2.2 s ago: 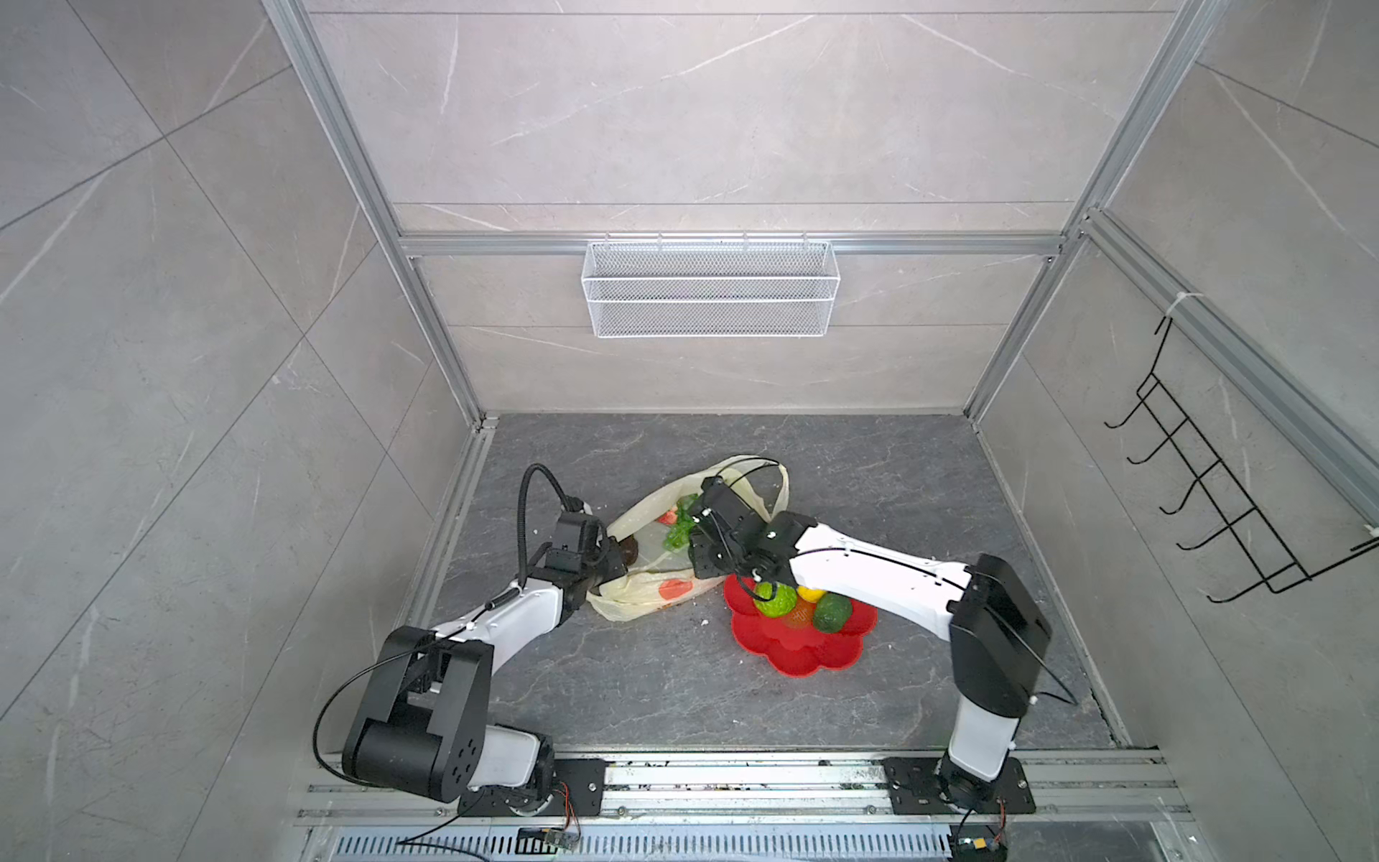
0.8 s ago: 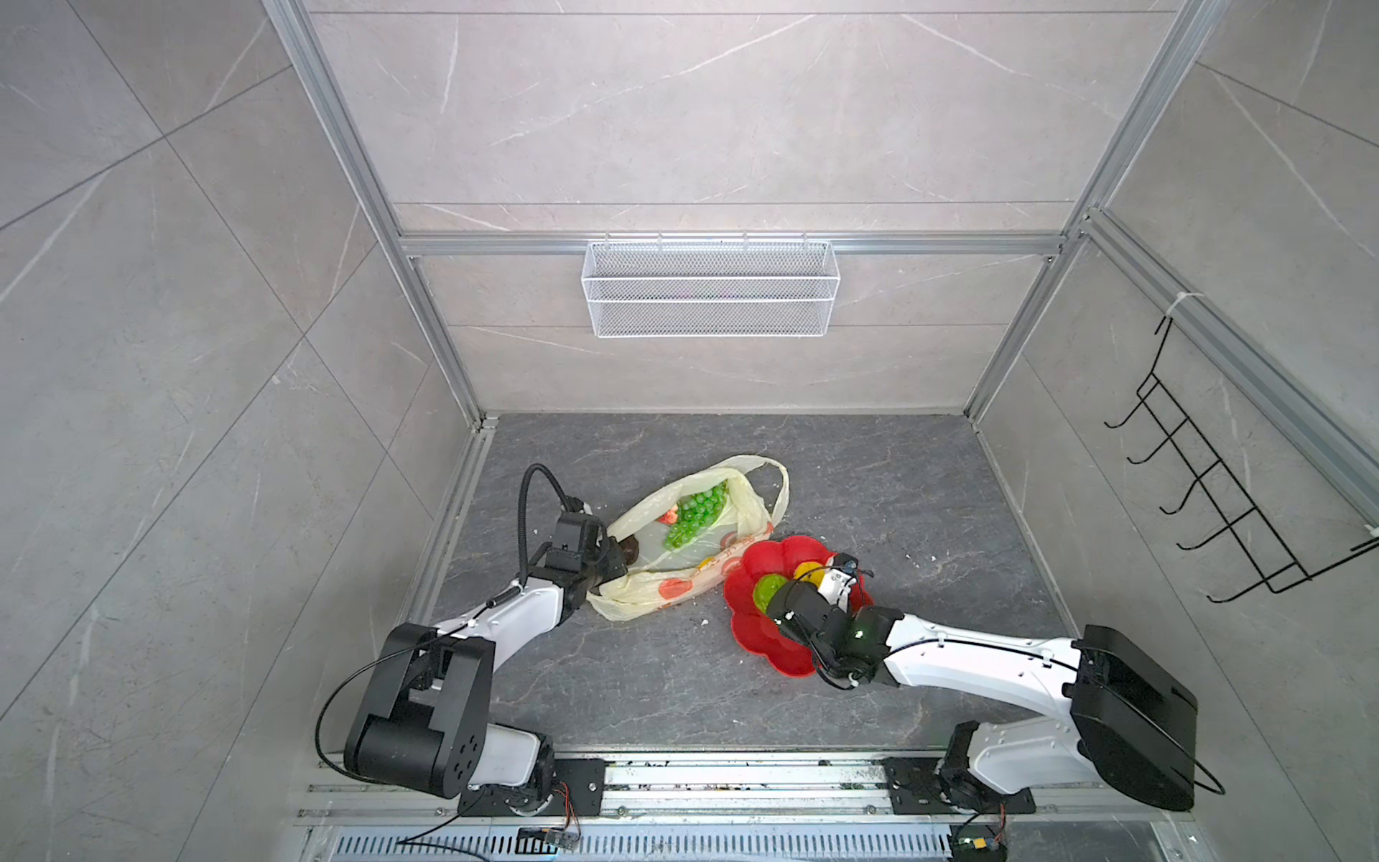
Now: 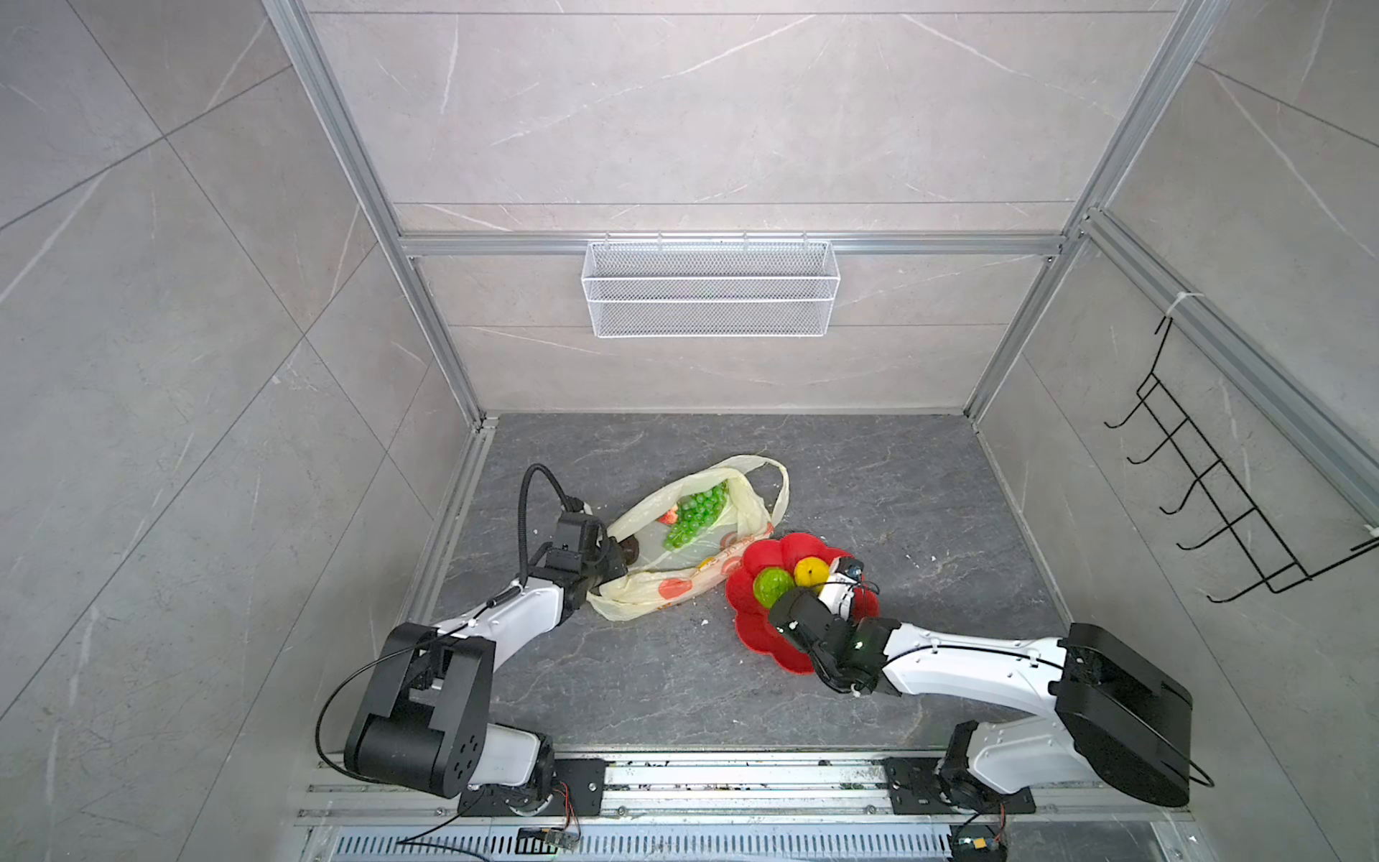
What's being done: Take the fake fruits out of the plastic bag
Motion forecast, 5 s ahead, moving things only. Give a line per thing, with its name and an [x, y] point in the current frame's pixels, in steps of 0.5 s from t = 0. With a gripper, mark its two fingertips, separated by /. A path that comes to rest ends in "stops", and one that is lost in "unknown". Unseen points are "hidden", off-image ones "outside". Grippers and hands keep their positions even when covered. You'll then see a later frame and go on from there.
left gripper: [616, 567]/[612, 573] [616, 567]/[612, 573] [616, 567]/[612, 573] [610, 572]/[604, 578] [611, 572]/[604, 578] [613, 568]/[605, 575] [595, 572]/[589, 579] stops
right gripper: [784, 612]/[808, 636] [782, 612]/[810, 638] [769, 590]/[793, 618] [699, 566]/[711, 596] [650, 550]/[654, 585] [640, 550]/[644, 585] [623, 547]/[629, 583] [607, 547]/[616, 582] [596, 547]/[605, 578] [596, 549]/[605, 578] [607, 553]/[618, 581]

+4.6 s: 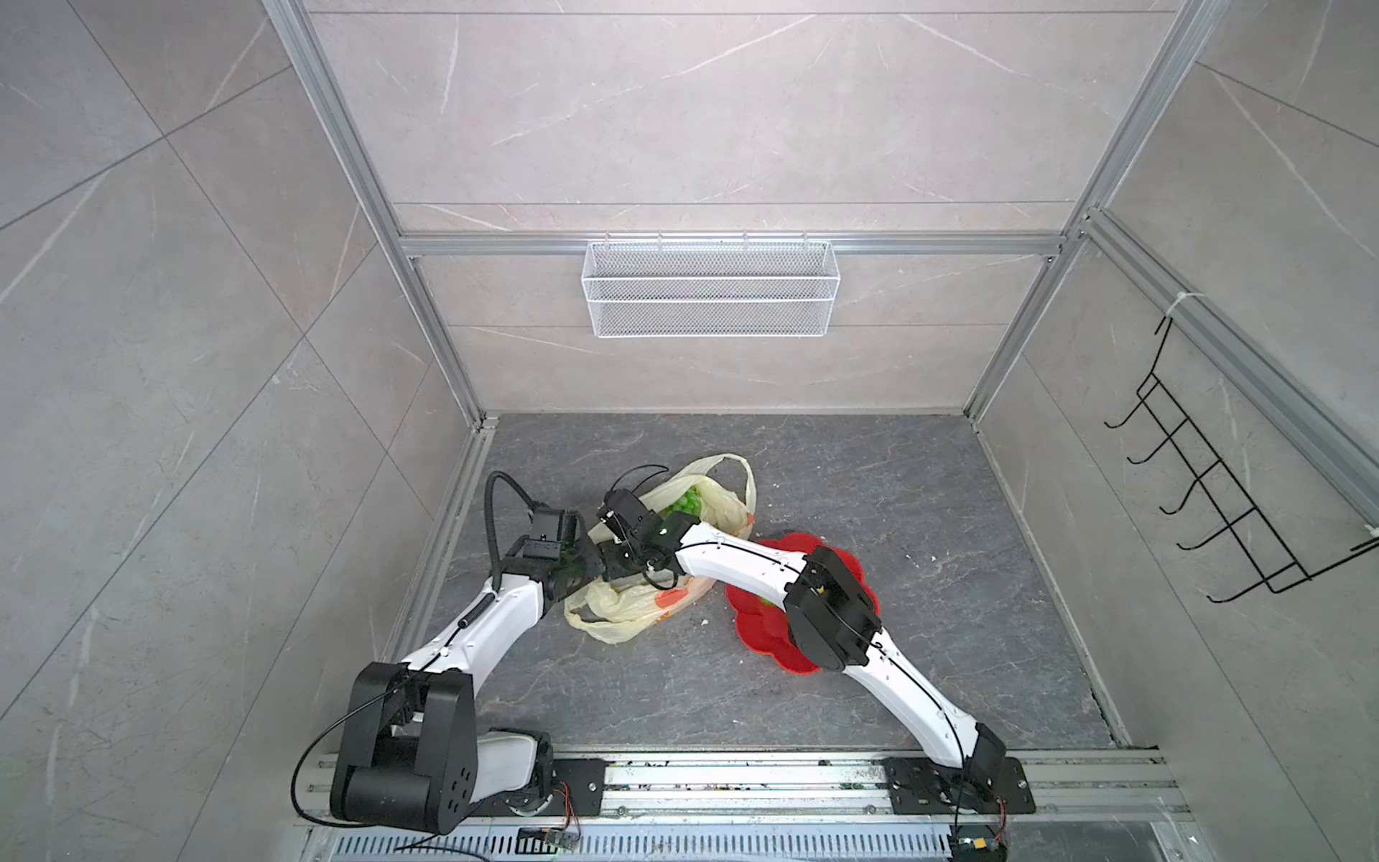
right gripper: [597, 550]/[606, 578] [610, 554]/[621, 582] [644, 556]/[655, 584] [729, 579]/[741, 609] [750, 610]/[769, 636] [737, 623]/[750, 651] [728, 621]/[741, 651] [726, 620]/[739, 652] [724, 619]/[737, 653] [721, 594]/[733, 630] [697, 555]/[706, 587]

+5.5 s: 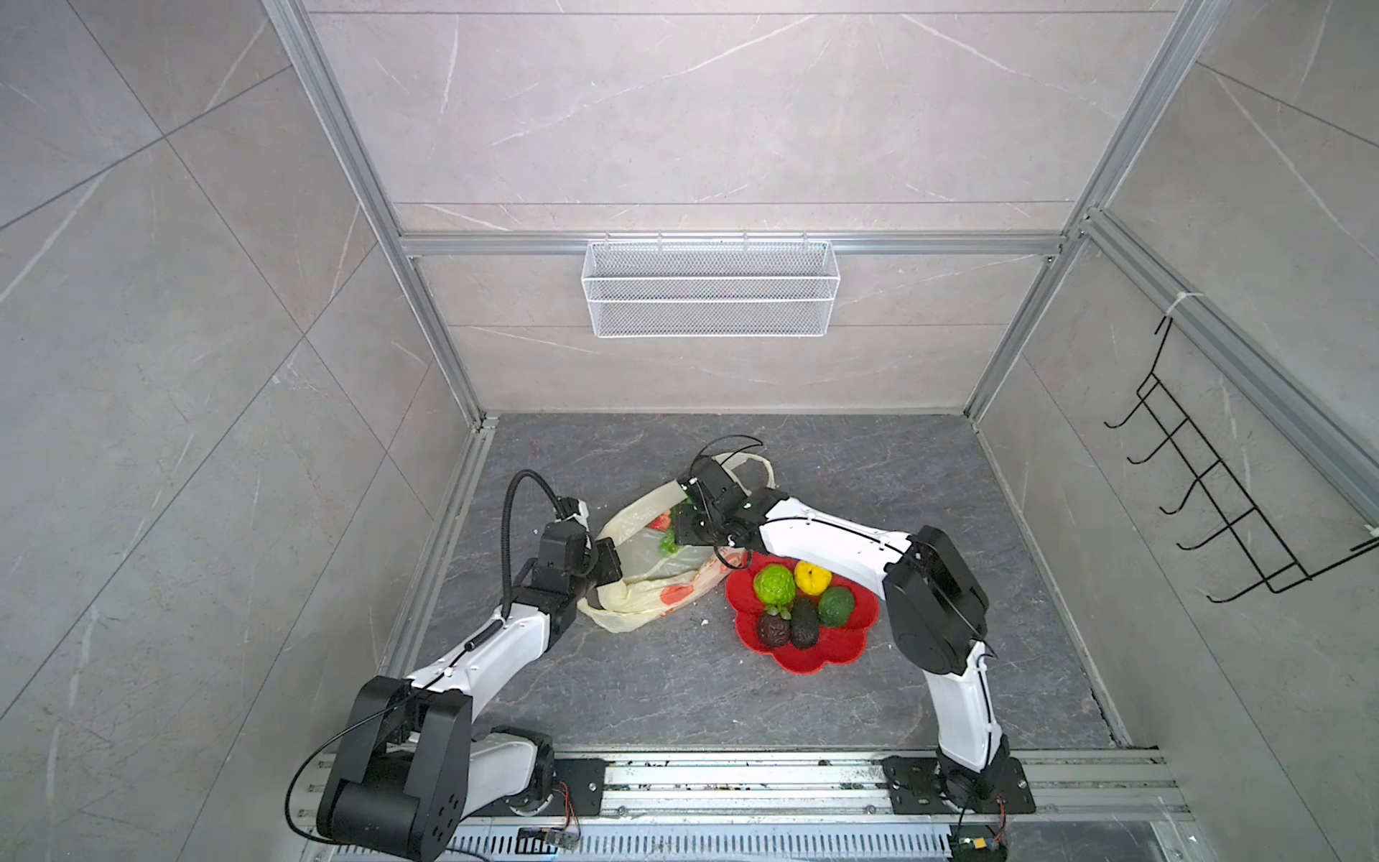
red strawberry: [659, 522] [655, 524] [655, 524] [650, 522] [649, 522] [649, 522] [656, 524] [677, 532] [724, 547] hidden [808, 599]
right gripper: [672, 515]/[679, 545] [651, 504]/[657, 534] [644, 515]/[662, 541] [641, 512]/[660, 536] [640, 512]/[659, 536] [640, 514]/[658, 537] [652, 519]/[668, 540] [680, 527]/[695, 549] [739, 547]/[755, 568] [791, 576]/[811, 590] [793, 590]/[814, 599]

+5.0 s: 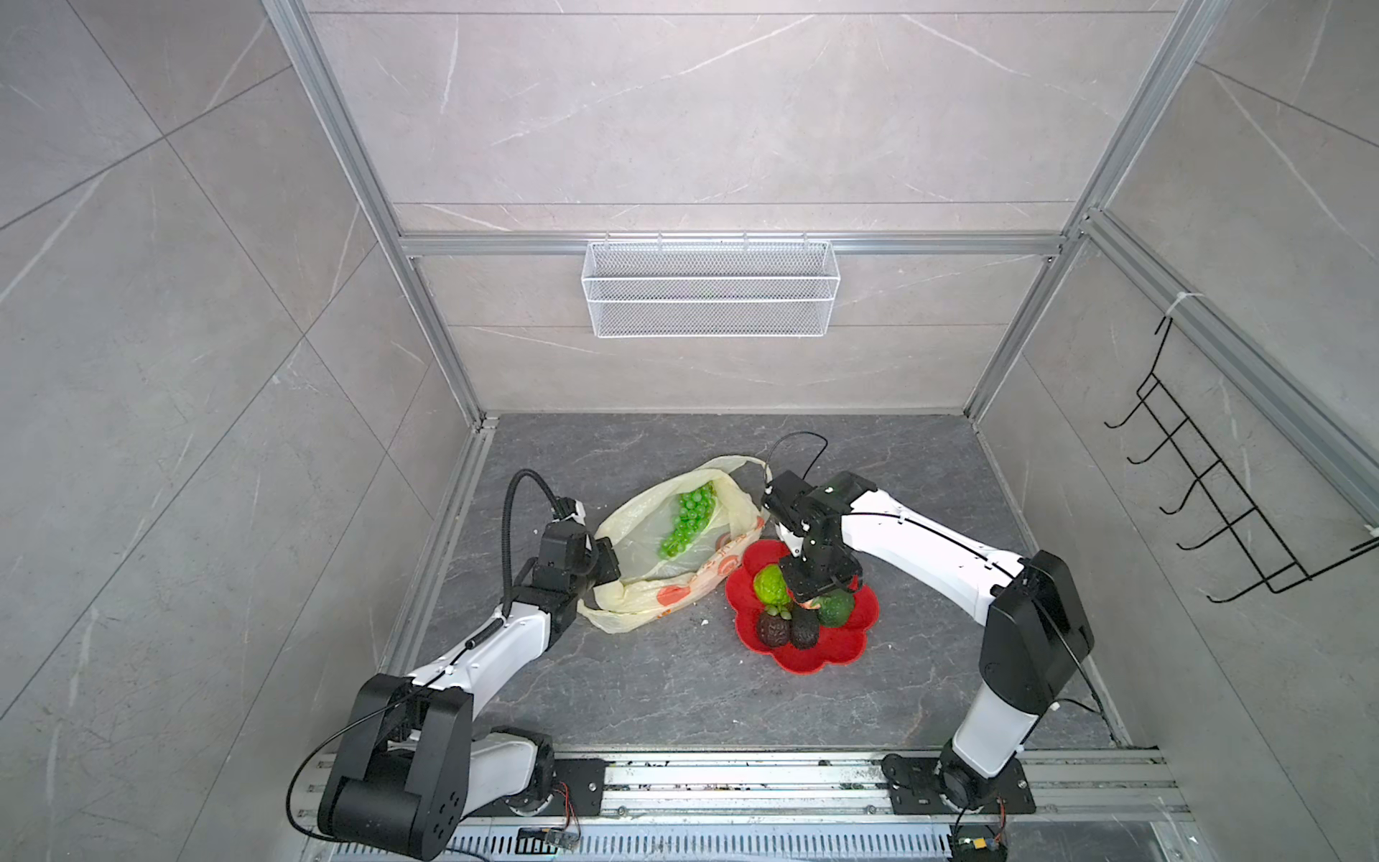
cream plastic bag: [672, 547] [672, 547] [672, 547] [672, 547] [672, 547] [674, 547] [673, 547] [662, 550] [648, 559] stops
green grape bunch: [687, 519] [687, 519] [687, 519] [687, 519] [687, 519] [689, 517] [687, 518] [673, 525] [657, 532] stops
left gripper: [610, 571]/[603, 578] [610, 571]/[603, 578] [610, 571]/[603, 578] [610, 571]/[603, 578] [610, 571]/[603, 578] [612, 569]/[606, 575] [608, 571]/[602, 578] [597, 576]/[590, 582] [591, 588]/[584, 595] [602, 603]/[595, 610] [603, 608]/[597, 614]
right gripper: [793, 590]/[814, 599] [794, 595]/[817, 599] [795, 599]/[819, 599] [793, 601]/[821, 599] [786, 601]/[827, 593] [784, 599]/[830, 590] [772, 581]/[816, 575] [727, 563]/[760, 570] [659, 562]/[675, 587] [640, 580]/[655, 604] [651, 590]/[666, 612]

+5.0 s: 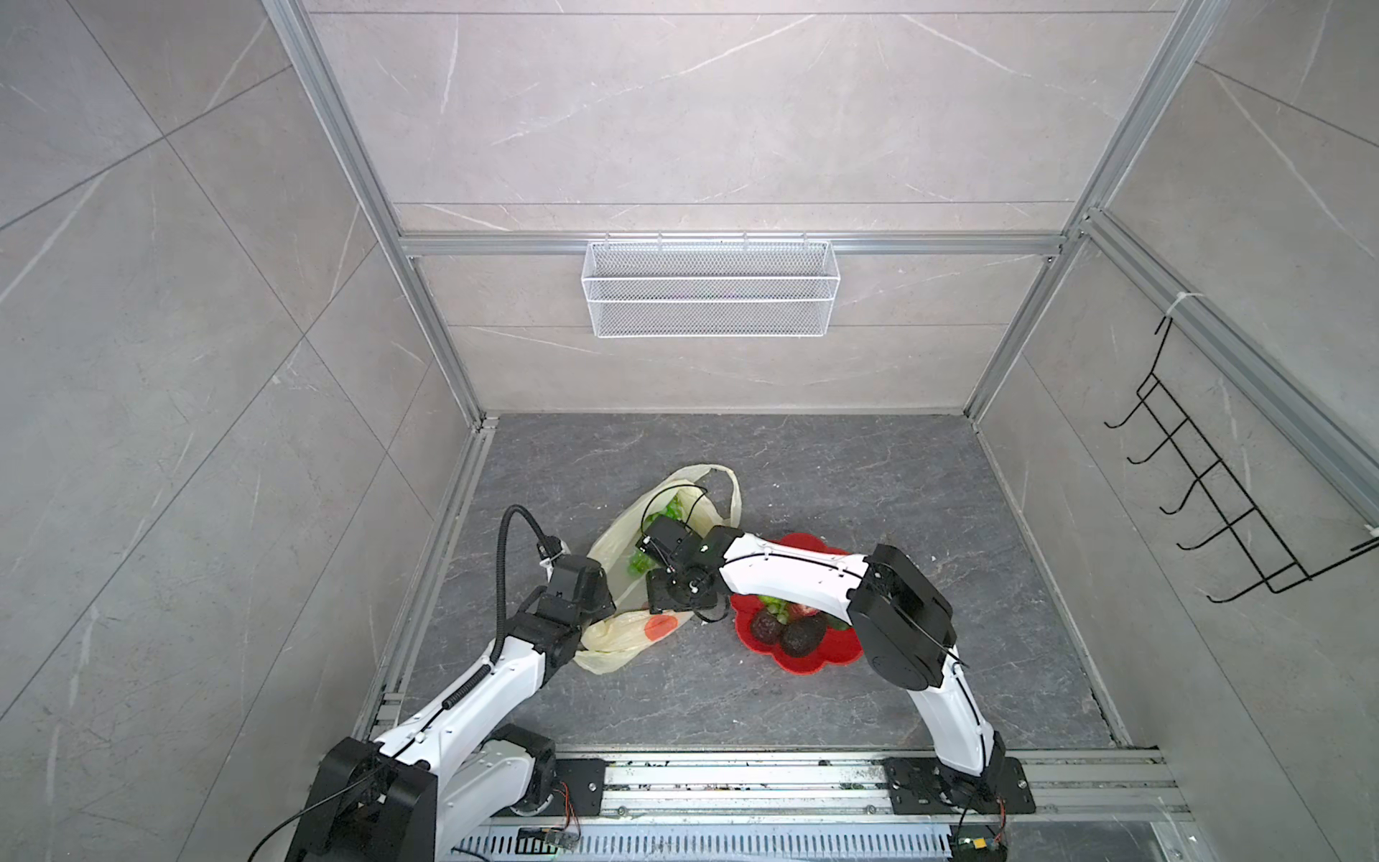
yellow banana: hidden [668, 599] [666, 601] hidden [651, 603] [653, 603] [658, 594] [653, 578] [667, 567] [696, 565] [765, 585]
right gripper: [651, 590]/[666, 612] [651, 577]/[677, 588] [651, 584]/[679, 595] [651, 590]/[677, 601] [640, 586]/[668, 590] [643, 588]/[668, 590] [654, 577]/[670, 579] [657, 554]/[672, 554] [678, 538]/[694, 538] [710, 533]/[725, 533] [783, 550]/[798, 550]

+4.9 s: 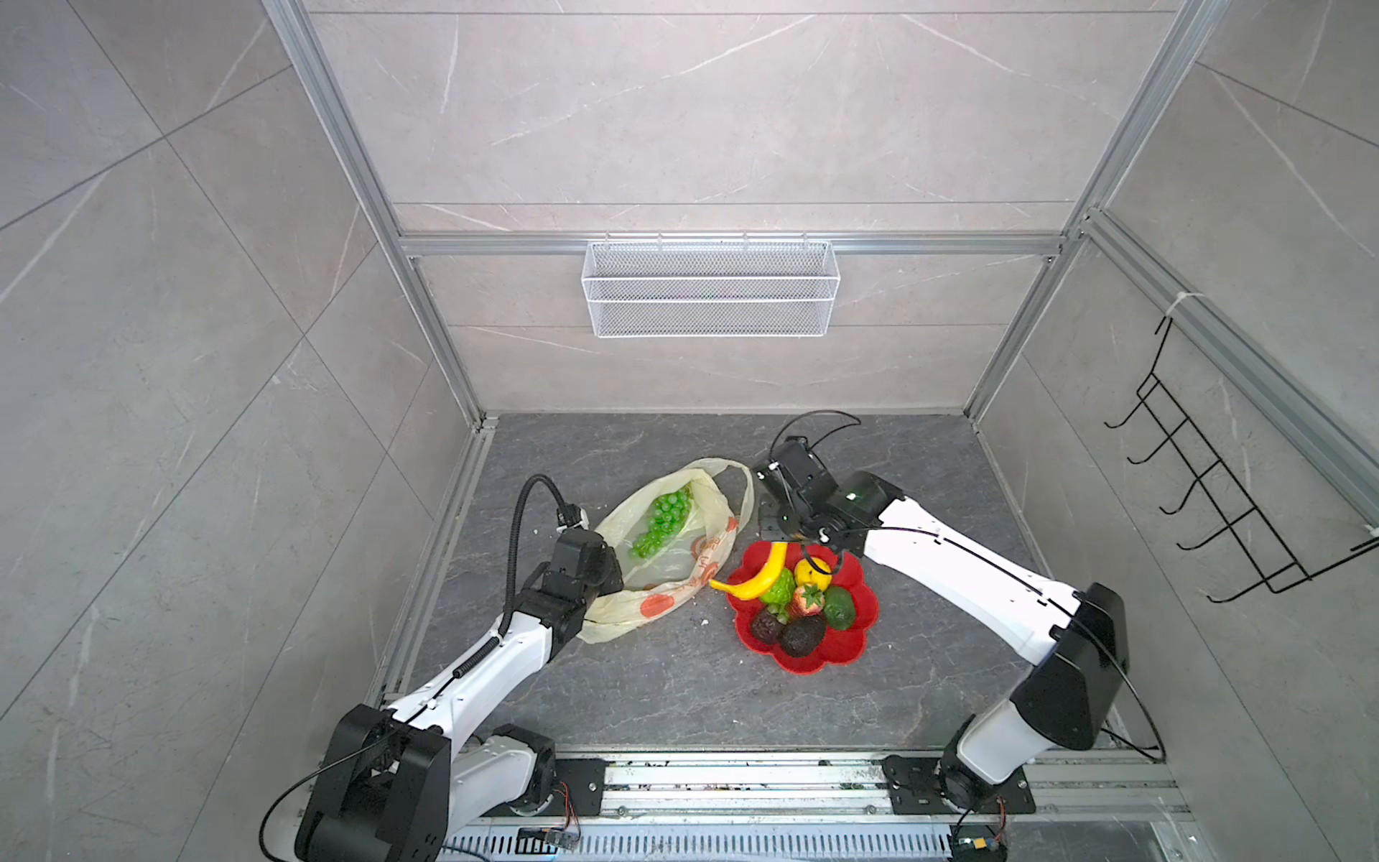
yellow banana: [754, 575] [810, 625] [838, 638] [840, 638] [840, 634] [840, 634] [841, 633] [845, 628] stops
left gripper: [612, 582]/[606, 588] [616, 582]/[610, 588] [616, 582]/[610, 588] [616, 582]/[610, 588] [616, 582]/[610, 588] [616, 582]/[610, 588] [616, 582]/[610, 588] [617, 582]/[610, 589] [619, 585]/[613, 592] [624, 589]/[618, 595] [644, 532]/[640, 541]
right gripper: [771, 541]/[786, 541] [827, 588]/[842, 588] [858, 601]/[873, 601] [858, 601]/[875, 601] [853, 597]/[870, 597] [851, 595]/[868, 595] [845, 594]/[870, 594] [834, 587]/[870, 588] [826, 571]/[866, 573] [760, 547]/[797, 553] [715, 534]/[750, 543]

